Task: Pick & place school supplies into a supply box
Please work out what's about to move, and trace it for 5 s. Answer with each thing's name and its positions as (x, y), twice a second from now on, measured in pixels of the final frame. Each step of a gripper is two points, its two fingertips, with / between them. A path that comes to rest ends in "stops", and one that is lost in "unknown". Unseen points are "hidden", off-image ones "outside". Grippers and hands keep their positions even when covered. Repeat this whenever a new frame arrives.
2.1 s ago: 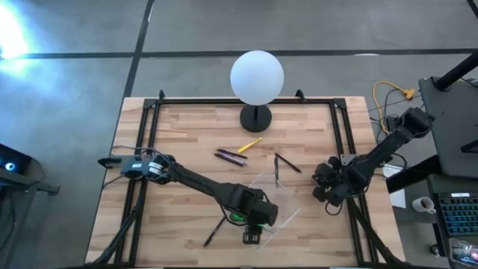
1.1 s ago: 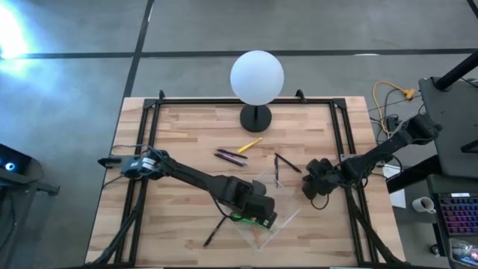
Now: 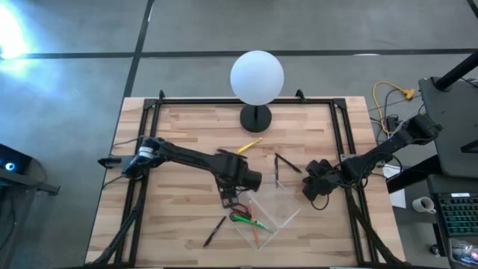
black pen: (214, 232) (214, 232) (214, 232) (214, 232) (214, 232) hidden hidden hidden (243, 206) hidden hidden
robot's left gripper: (224, 180)/(226, 191) (217, 180)/(218, 190) (226, 168)/(227, 179) (217, 196)/(223, 205) (212, 223)/(220, 231) (212, 227)/(218, 231) (212, 228)/(213, 229) (207, 215)/(208, 215) (248, 204)/(248, 205) (256, 216)/(256, 217) (255, 220)/(254, 222)

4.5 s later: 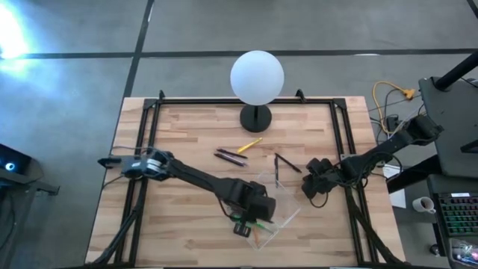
black pen: (288, 163) (288, 163) (288, 163) (288, 163) (285, 165) (284, 163) (287, 161) (283, 169) (272, 203) (266, 214) (260, 221)
robot's left gripper: (256, 216)/(256, 217) (255, 220)/(254, 222) (258, 217)/(257, 224) (259, 220)/(258, 228) (260, 218)/(262, 226) (260, 217)/(262, 225) (260, 217)/(261, 225) (250, 214)/(254, 222) (235, 239)/(240, 246) (235, 245)/(240, 252) (232, 246)/(236, 252)
robot's right gripper: (304, 179)/(304, 179) (305, 179)/(305, 179) (302, 176)/(302, 176) (295, 170)/(299, 164) (288, 171)/(290, 166) (289, 166)/(290, 165) (292, 161)/(292, 161) (287, 173)/(287, 173) (278, 209)/(278, 208) (260, 218)/(260, 218) (260, 219)/(260, 218)

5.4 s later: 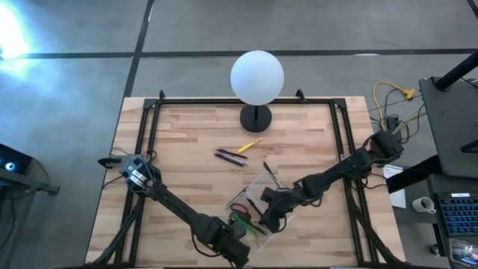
black pen: (272, 175) (272, 175) (272, 175) (272, 175) (272, 175) (272, 174) (277, 172) (286, 169) (287, 166) (283, 168) (278, 170)
robot's right gripper: (259, 223)/(261, 219) (270, 189)/(273, 183) (273, 166)/(278, 162) (271, 170)/(275, 166) (264, 169)/(268, 164) (266, 168)/(271, 163) (272, 164)/(275, 160) (277, 162)/(277, 161) (277, 160)/(277, 160) (276, 149)/(276, 149) (271, 156)/(271, 156)

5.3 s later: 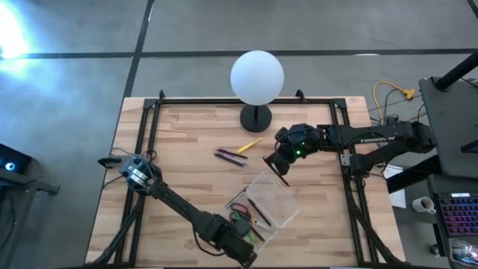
robot's left gripper: (240, 247)/(246, 253) (274, 231)/(280, 235) (279, 208)/(285, 211) (279, 188)/(285, 190) (277, 178)/(283, 179) (274, 185)/(280, 187) (269, 182)/(274, 183) (271, 178)/(277, 179) (273, 174)/(279, 175) (275, 175)/(276, 175) (272, 175)/(273, 176)

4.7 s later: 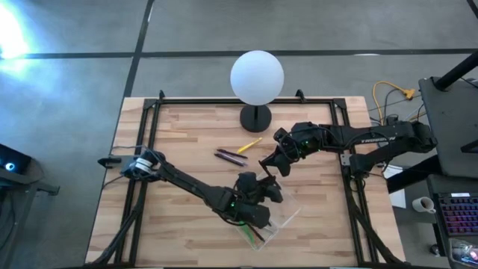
black pen: (270, 176) (268, 176) (264, 205) (260, 217) (252, 223) stops
robot's left gripper: (274, 174)/(275, 175) (271, 177)/(272, 177) (266, 209)/(266, 210) (262, 221)/(263, 221) (252, 228)/(254, 229) (252, 221)/(253, 220) (253, 223)/(256, 222) (253, 221)/(261, 222) (244, 177)/(249, 184) (233, 157)/(233, 165) (230, 163)/(229, 170)
robot's right gripper: (263, 163)/(263, 163) (268, 166)/(269, 164) (286, 169)/(289, 164) (292, 159)/(296, 156) (294, 164)/(297, 160) (294, 164)/(298, 161) (294, 164)/(298, 161) (294, 163)/(297, 159) (297, 166)/(300, 161) (296, 159)/(299, 154) (292, 151)/(296, 146)

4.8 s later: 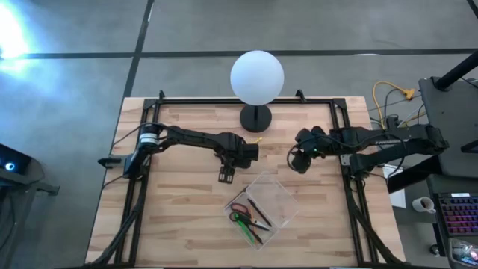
black pen: (229, 160) (229, 160) (229, 160) (229, 160) (228, 161) (227, 162) (227, 163) (227, 163) (227, 163) (232, 167) (243, 182)
robot's left gripper: (230, 162)/(229, 170) (233, 160)/(232, 167) (228, 162)/(227, 167) (232, 158)/(231, 163) (231, 160)/(230, 165) (228, 162)/(227, 166) (229, 164)/(229, 165) (230, 164)/(230, 165) (230, 165)/(229, 166) (235, 167)/(235, 168) (244, 175)/(244, 175)
robot's right gripper: (293, 153)/(296, 148) (291, 151)/(295, 146) (291, 151)/(295, 146) (291, 149)/(294, 145) (291, 149)/(294, 145) (292, 148)/(295, 144) (292, 147)/(294, 144) (292, 148)/(295, 144) (292, 147)/(295, 144) (295, 148)/(297, 145) (303, 142)/(305, 140)

